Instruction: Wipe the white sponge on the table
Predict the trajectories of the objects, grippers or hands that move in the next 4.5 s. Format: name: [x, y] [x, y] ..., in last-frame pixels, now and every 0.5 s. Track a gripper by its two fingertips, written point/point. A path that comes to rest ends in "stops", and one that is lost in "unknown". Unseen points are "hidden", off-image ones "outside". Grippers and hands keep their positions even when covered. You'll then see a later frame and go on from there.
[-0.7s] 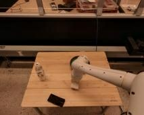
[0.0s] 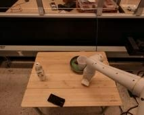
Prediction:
white sponge: [86, 82] [88, 89] [88, 94] [82, 97] [78, 95] [77, 89] [76, 84] [83, 81] [88, 83] [89, 90]
robot's right gripper: [85, 79]/[85, 78] [90, 83]/[89, 83] [88, 90]/[87, 90] [81, 93]/[80, 93] [73, 92]/[72, 92] [70, 87]/[70, 87] [75, 80]/[74, 80] [83, 78]/[82, 77] [88, 79]/[87, 79] [89, 86]/[89, 85]

